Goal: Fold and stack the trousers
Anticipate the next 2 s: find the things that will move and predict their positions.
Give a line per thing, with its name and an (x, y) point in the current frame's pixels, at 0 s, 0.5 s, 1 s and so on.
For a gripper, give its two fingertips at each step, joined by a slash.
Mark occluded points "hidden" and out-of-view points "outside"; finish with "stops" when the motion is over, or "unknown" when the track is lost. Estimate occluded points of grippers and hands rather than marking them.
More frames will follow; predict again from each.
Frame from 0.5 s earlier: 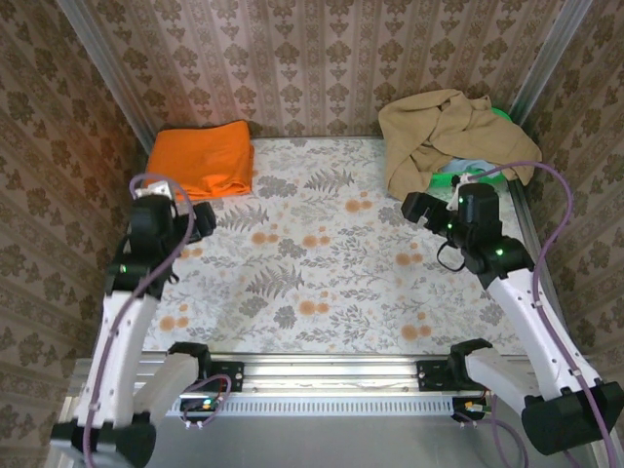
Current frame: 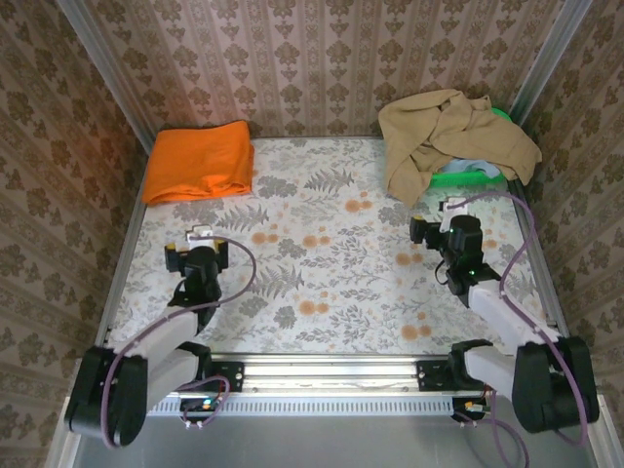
robot's left gripper: (175, 243)/(212, 240) (187, 230)/(222, 229) (181, 221)/(215, 218) (184, 221)/(218, 219) (194, 218)/(228, 220)

